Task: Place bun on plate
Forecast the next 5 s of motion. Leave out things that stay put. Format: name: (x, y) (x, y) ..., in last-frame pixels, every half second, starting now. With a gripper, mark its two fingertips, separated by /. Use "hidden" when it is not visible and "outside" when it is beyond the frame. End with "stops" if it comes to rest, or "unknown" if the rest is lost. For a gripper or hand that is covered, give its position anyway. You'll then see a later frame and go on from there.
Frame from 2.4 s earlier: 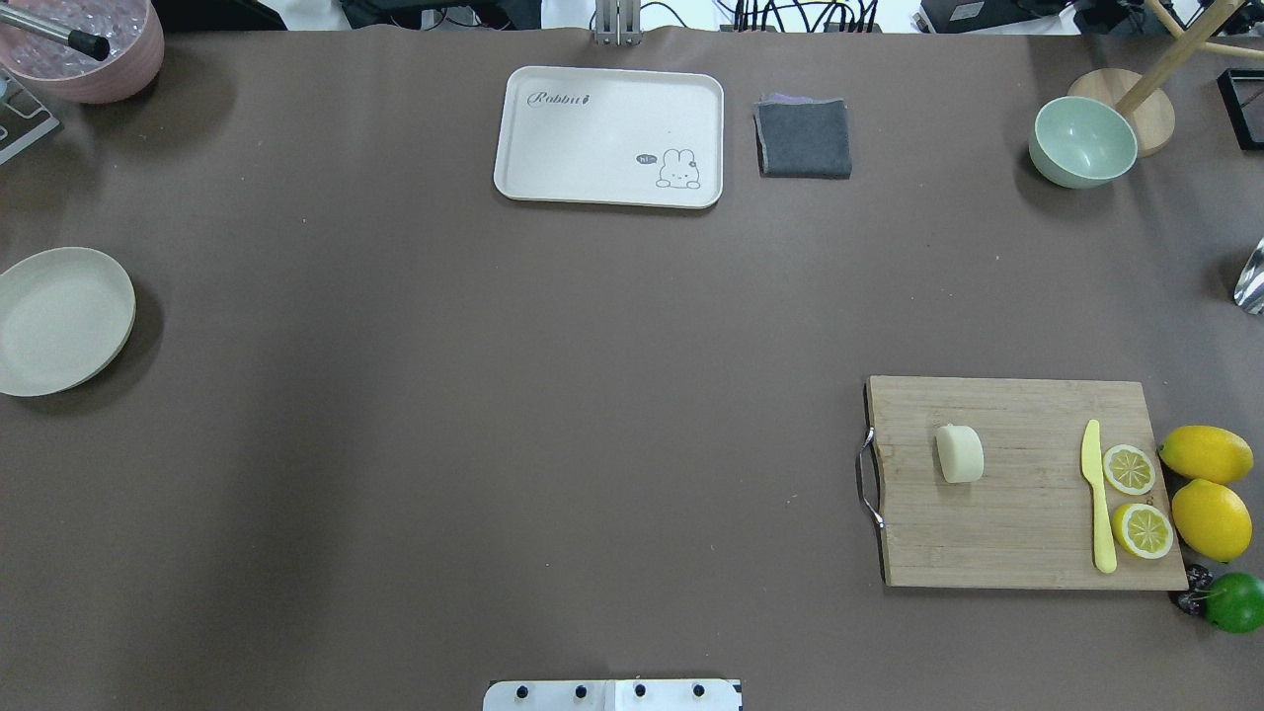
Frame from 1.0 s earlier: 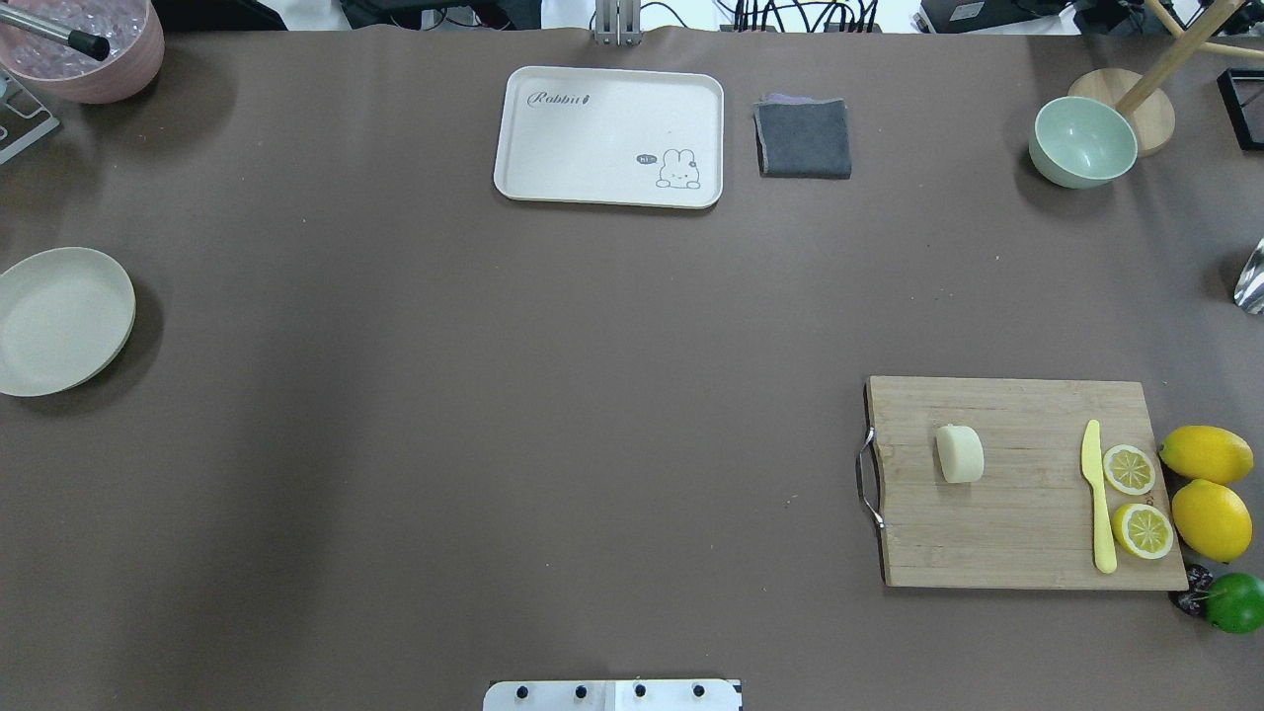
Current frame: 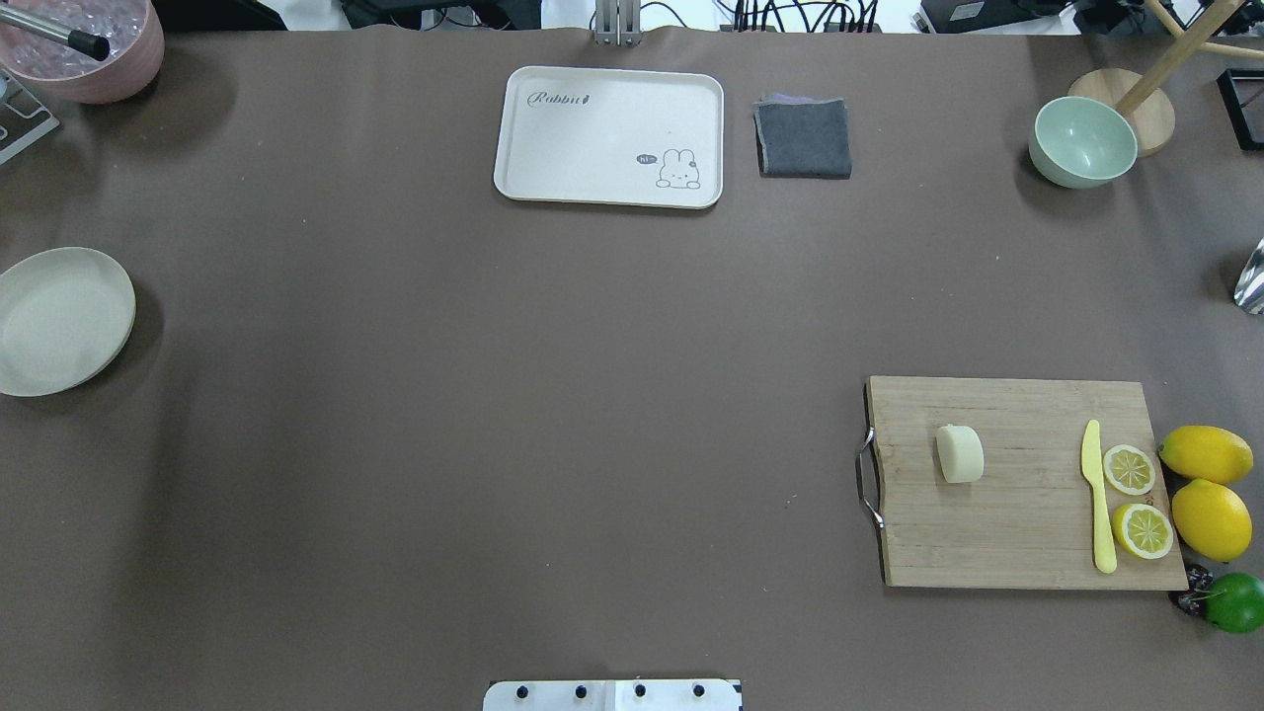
round cream plate: (55, 322) (55, 322) (55, 322) (55, 322) (60, 320) (103, 306) (180, 299) (417, 323) (602, 379) (636, 405) (639, 410)
robot's left gripper: outside outside/(17, 283) outside/(17, 292) outside/(7, 301) outside outside (87, 292)/(90, 291) (332, 330)/(335, 329) (520, 398)/(523, 397) (556, 426)/(559, 425) (554, 428)/(557, 427)
robot's right gripper: outside outside outside outside outside outside outside (1151, 311)/(1225, 301) (1029, 361)/(1103, 356) (966, 411)/(1040, 407) (933, 428)/(1007, 426)

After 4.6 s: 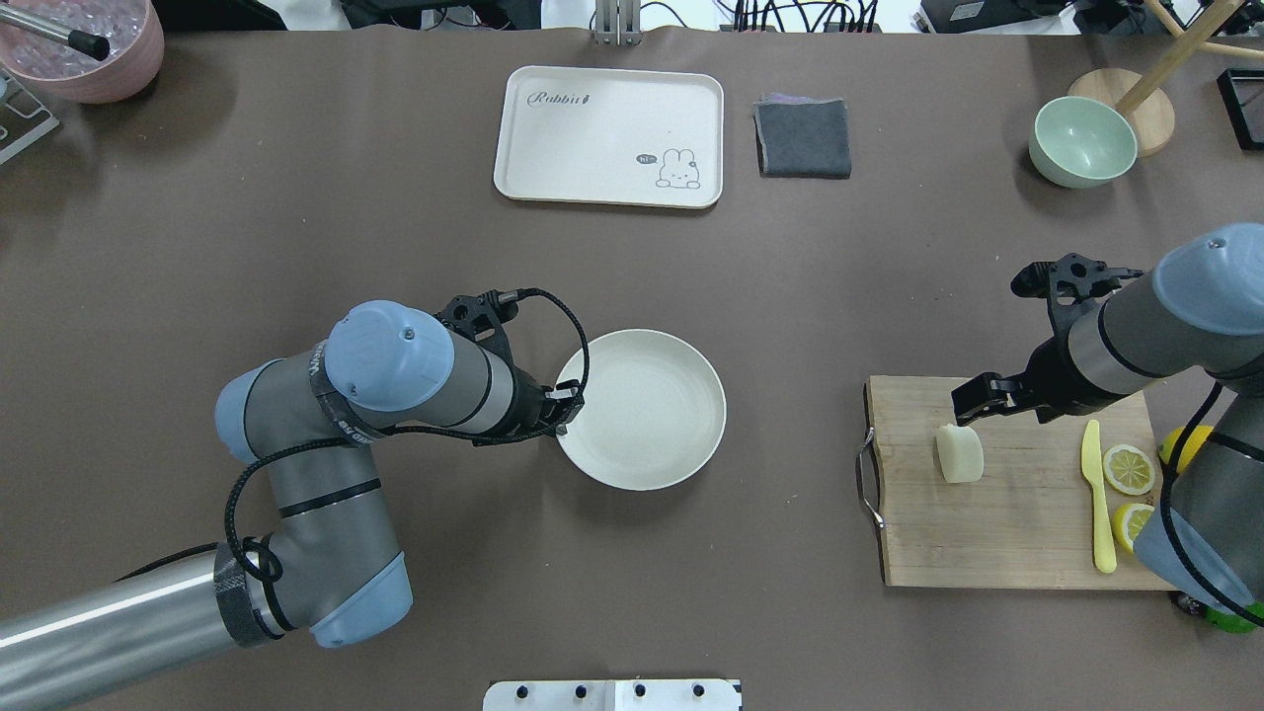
white steamed bun: (960, 452) (960, 452) (948, 448) (913, 434) (878, 421) (728, 375) (633, 384) (624, 393) (623, 401) stops
robot's left gripper: (556, 427)/(559, 426) (554, 428)/(557, 427) (554, 428)/(559, 426) (528, 430)/(581, 411) (474, 391)/(528, 368) (269, 365)/(329, 349) (121, 348)/(191, 340) (101, 346)/(173, 338) (96, 345)/(169, 336) (92, 344)/(167, 335) (74, 327)/(149, 316)
robot's right gripper: (960, 415)/(1035, 411) (931, 431)/(1004, 428) (928, 445)/(996, 443) (943, 448)/(962, 448) (878, 419)/(889, 418) (721, 369)/(734, 368) (622, 375)/(637, 375) (609, 396)/(632, 395) (603, 403)/(650, 402) (595, 401)/(662, 398) (604, 371)/(679, 370)

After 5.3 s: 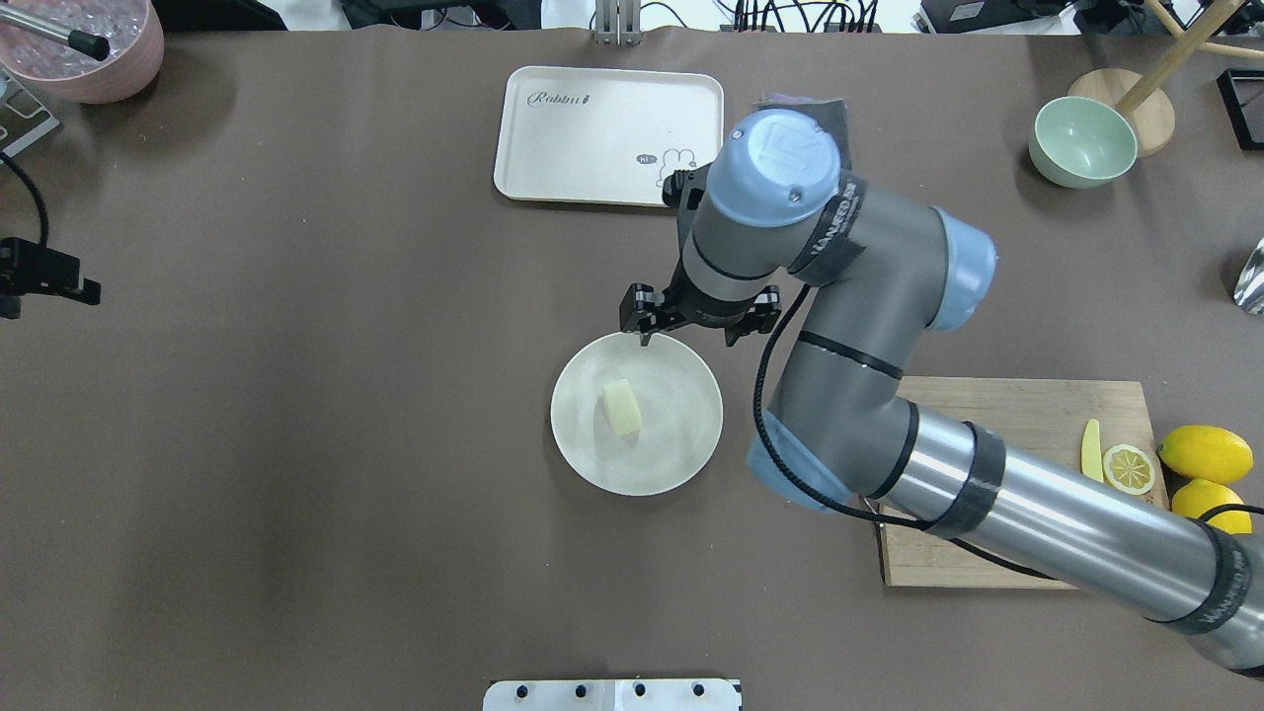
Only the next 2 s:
robot's left gripper: (15, 308)/(89, 297) outside outside outside outside
robot's right gripper: (651, 337)/(728, 337) (881, 285)/(956, 271) (1123, 281)/(1194, 257) outside outside

